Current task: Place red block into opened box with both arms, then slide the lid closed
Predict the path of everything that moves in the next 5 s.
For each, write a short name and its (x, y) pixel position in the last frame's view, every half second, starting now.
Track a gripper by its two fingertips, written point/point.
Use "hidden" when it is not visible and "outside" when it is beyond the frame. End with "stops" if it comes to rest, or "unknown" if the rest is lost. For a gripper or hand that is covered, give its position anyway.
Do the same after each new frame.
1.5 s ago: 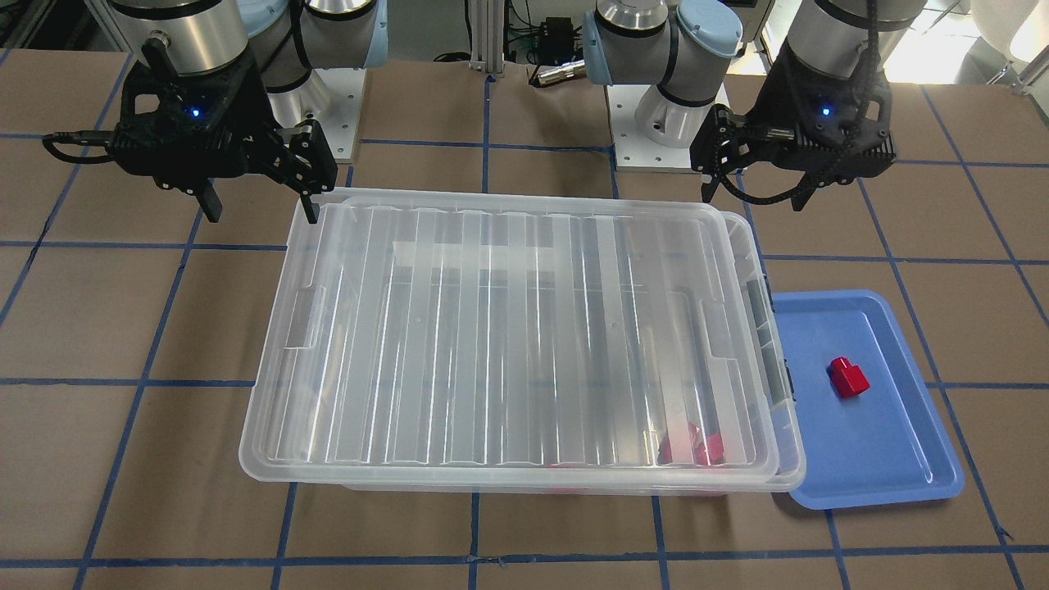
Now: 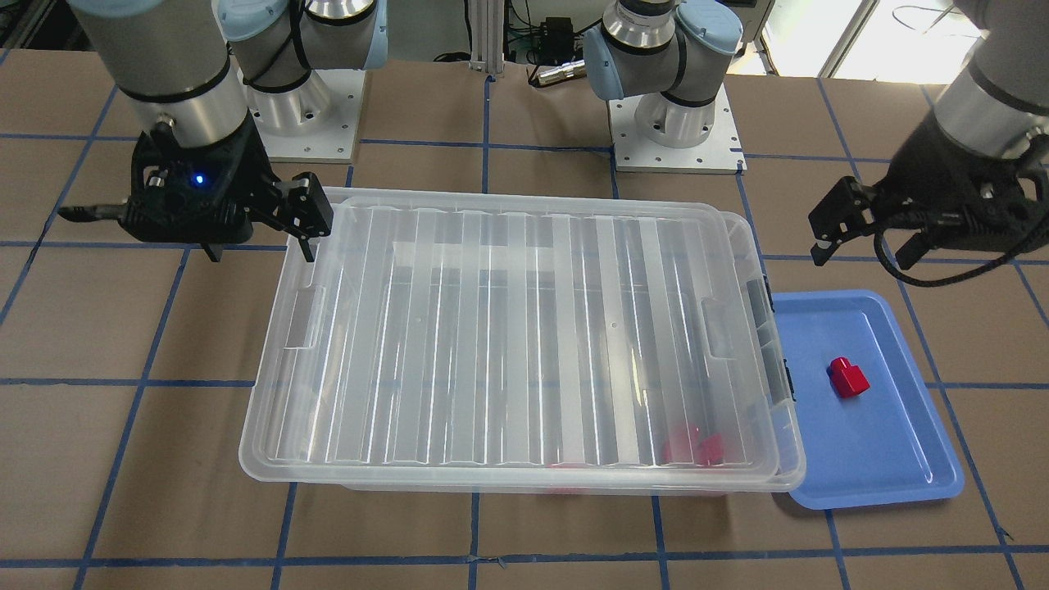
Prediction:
clear plastic lid: (521, 338) (521, 338) (521, 338) (509, 337) (486, 337) (462, 336) (434, 335) (407, 335) (386, 334) (371, 333) (356, 333)
red block: (847, 377) (847, 377) (847, 377) (847, 377) (847, 377) (847, 377) (824, 354) (800, 331) (766, 322) (724, 326) (681, 330)
robot's left gripper: (912, 283)/(838, 277) (917, 338)/(855, 329) (899, 363)/(842, 356) (886, 364)/(837, 368) (863, 367)/(819, 379) (856, 378)/(825, 384) (874, 375)/(855, 378) (859, 336)/(833, 335) (750, 310)/(724, 306) (699, 323)/(675, 319) (682, 329)/(660, 327)
robot's right gripper: (308, 275)/(226, 275) (288, 297)/(212, 293) (287, 305)/(212, 302) (288, 315)/(213, 312) (276, 317)/(201, 316) (236, 321)/(160, 319) (200, 322)/(124, 319) (174, 322)/(98, 316) (168, 321)/(91, 314) (148, 320)/(71, 311) (125, 317)/(50, 305)

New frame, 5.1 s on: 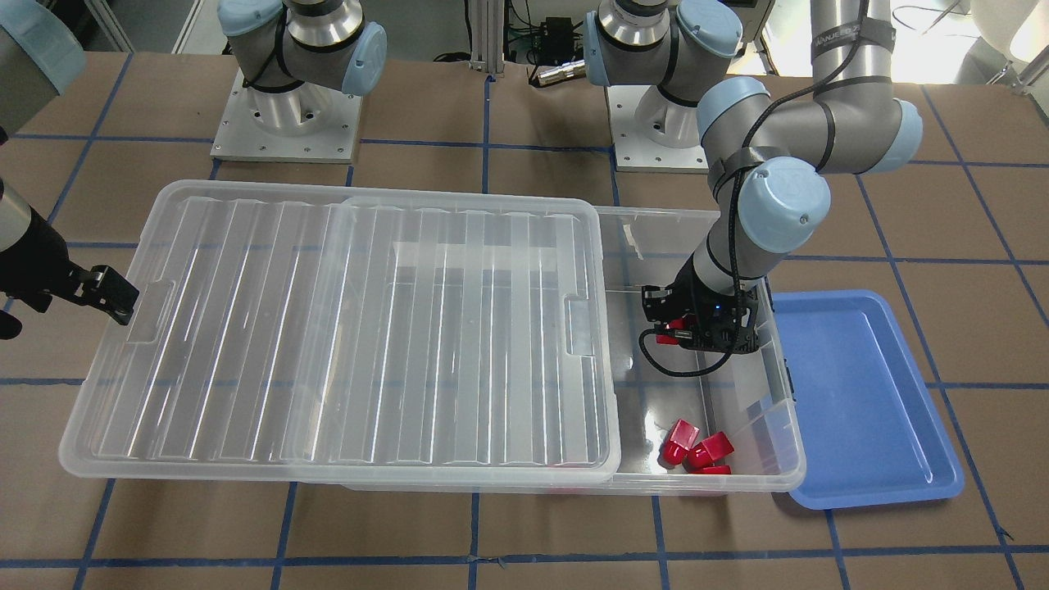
robot's left gripper: (679, 328)/(657, 327) (671, 333)/(650, 332) (689, 342)/(645, 340) (730, 316)/(662, 313) (762, 244)/(685, 238) (770, 227)/(691, 216) stops
robot's right gripper: (124, 317)/(49, 305) (153, 310)/(71, 304) (246, 247)/(149, 249) (278, 216)/(186, 215) (281, 207)/(190, 205) (280, 207)/(189, 205) (279, 207)/(187, 205) (264, 212)/(172, 209) (118, 227)/(25, 219) (72, 282)/outside (106, 296)/(27, 290)

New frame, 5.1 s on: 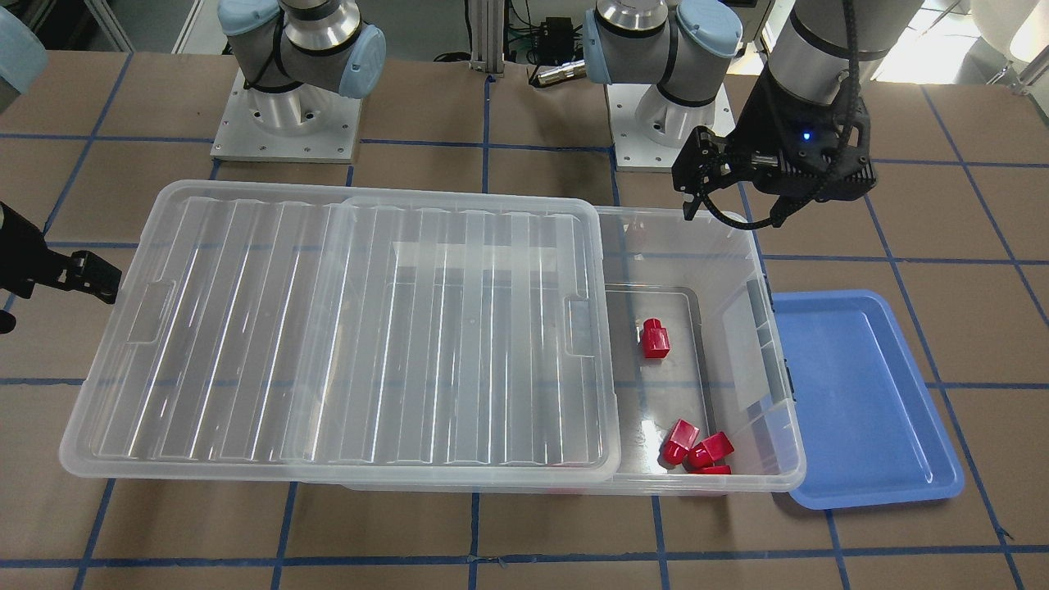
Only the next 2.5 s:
clear plastic lid: (352, 333) (421, 334) (490, 336) (509, 336) (514, 336) (520, 336)
robot's right gripper: (109, 296)/(31, 290) (146, 298)/(67, 295) (250, 301)/(174, 304) (273, 302)/(196, 307) (242, 244)/(149, 250) (274, 196)/(182, 200)

